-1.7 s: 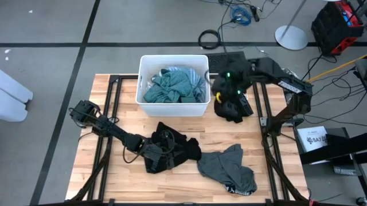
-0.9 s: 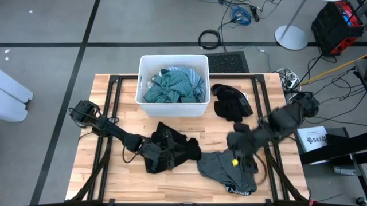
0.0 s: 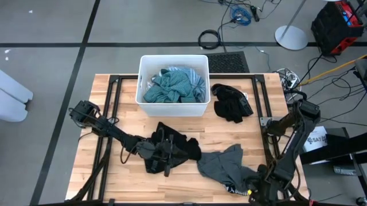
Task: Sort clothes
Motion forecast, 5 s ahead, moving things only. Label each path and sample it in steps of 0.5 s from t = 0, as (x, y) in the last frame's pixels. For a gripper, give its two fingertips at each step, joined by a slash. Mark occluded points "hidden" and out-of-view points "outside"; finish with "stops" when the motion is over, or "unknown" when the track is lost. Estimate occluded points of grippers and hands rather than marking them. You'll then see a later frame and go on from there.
gray boxer briefs: (228, 170) (228, 170) (228, 170) (226, 170) (219, 168) (209, 165) (203, 163) (201, 164) (200, 165) stops
robot's right gripper: (252, 197)/(255, 187) (253, 189)/(258, 180) (251, 188)/(253, 183) (248, 186)/(248, 186) (224, 177)/(224, 177) (200, 165)/(200, 165) (195, 158)/(195, 158) (196, 163)/(196, 163) (190, 164)/(190, 164) (189, 164)/(189, 164) (199, 167)/(199, 163)

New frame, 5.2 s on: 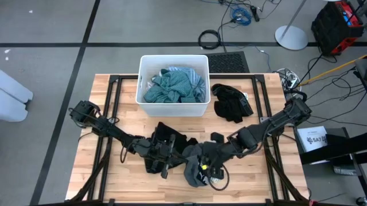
gray boxer briefs: (198, 165) (198, 166) (198, 166) (198, 166) (197, 165) (195, 162) (193, 158) (193, 161) stops
robot's left gripper: (188, 161)/(188, 161) (187, 162)/(187, 162) (187, 162)/(187, 162) (187, 162)/(187, 162) (186, 163)/(186, 163) (171, 147)/(171, 148) (194, 153)/(194, 153) (194, 150)/(194, 150) (193, 157)/(193, 157) stops
robot's right gripper: (205, 164)/(205, 159) (219, 175)/(220, 169) (211, 175)/(212, 170) (207, 174)/(208, 169) (207, 169)/(207, 169) (218, 157)/(218, 157) (223, 157)/(223, 157) (221, 170)/(220, 166) (230, 170)/(226, 163) (225, 165)/(219, 161) (219, 168)/(218, 167)

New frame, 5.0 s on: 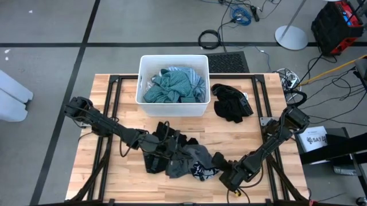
gray boxer briefs: (192, 163) (191, 165) (191, 168) (191, 170) (190, 171) (188, 172) (188, 171) (187, 170) (190, 169) (207, 149) (217, 152)
robot's left gripper: (193, 158)/(193, 158) (191, 165)/(191, 165) (190, 168)/(190, 168) (192, 168)/(192, 168) (192, 168)/(192, 168) (192, 168)/(192, 168) (192, 167)/(192, 167) (195, 149)/(195, 156) (187, 148)/(186, 156) (179, 145)/(179, 154) (179, 145)/(179, 154)
robot's right gripper: (219, 168)/(218, 167) (214, 168)/(214, 168) (201, 167)/(201, 167) (197, 169)/(197, 169) (193, 168)/(191, 165) (190, 171)/(188, 167) (188, 169)/(187, 168) (188, 167)/(188, 167) (197, 166)/(197, 166) (217, 132)/(217, 132) (223, 157)/(223, 157)

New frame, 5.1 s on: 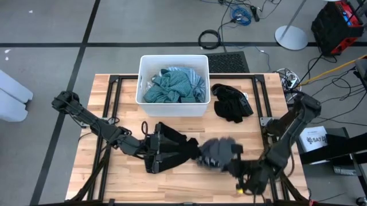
gray boxer briefs: (218, 153) (218, 155) (218, 157) (217, 158) (217, 159) (220, 157) (221, 157) (214, 155) (209, 145) (208, 97) (194, 65)
robot's left gripper: (179, 145)/(179, 154) (179, 145)/(179, 154) (179, 145)/(179, 153) (179, 145)/(179, 153) (179, 145)/(179, 154) (179, 145)/(179, 154) (179, 145)/(178, 154) (179, 145)/(178, 154) (178, 145)/(178, 154) (180, 143)/(180, 151) (187, 144)/(187, 151)
robot's right gripper: (222, 166)/(222, 166) (218, 159)/(218, 159) (217, 149)/(218, 146) (216, 150)/(218, 141) (214, 153)/(216, 143) (217, 147)/(217, 147) (221, 147)/(221, 147) (220, 151)/(220, 151) (223, 135)/(223, 135) (226, 67)/(226, 67) (191, 30)/(191, 30)

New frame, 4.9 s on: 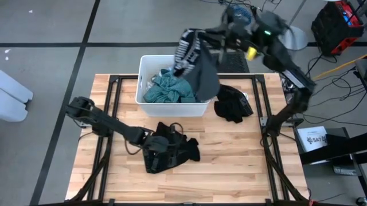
gray boxer briefs: (198, 65) (177, 67) (166, 73) (163, 76) (159, 76) stops
robot's left gripper: (186, 144)/(187, 151) (188, 146)/(188, 153) (187, 147)/(188, 153) (187, 147)/(188, 153) (187, 147)/(188, 153) (190, 147)/(191, 154) (192, 149)/(192, 156) (192, 150)/(192, 157) (194, 145)/(194, 152) (194, 145)/(194, 152) (193, 148)/(193, 155)
robot's right gripper: (198, 33)/(198, 33) (174, 34)/(174, 34) (161, 60)/(161, 60) (160, 65)/(160, 63) (166, 62)/(167, 56) (201, 95)/(200, 89) (221, 135)/(219, 128) (240, 123)/(244, 118) (243, 112)/(249, 109) (244, 110)/(249, 108) (244, 112)/(244, 112)

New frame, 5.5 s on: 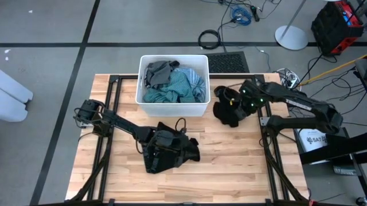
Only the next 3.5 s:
black underwear with white tag: (230, 106) (223, 120) (216, 133) (209, 146) stops
robot's right gripper: (241, 115)/(241, 115) (224, 127)/(224, 127) (208, 146)/(208, 146) (199, 150)/(199, 150) (198, 148)/(198, 148) (199, 152)/(199, 151) (214, 152)/(212, 145) (231, 140)/(235, 134)

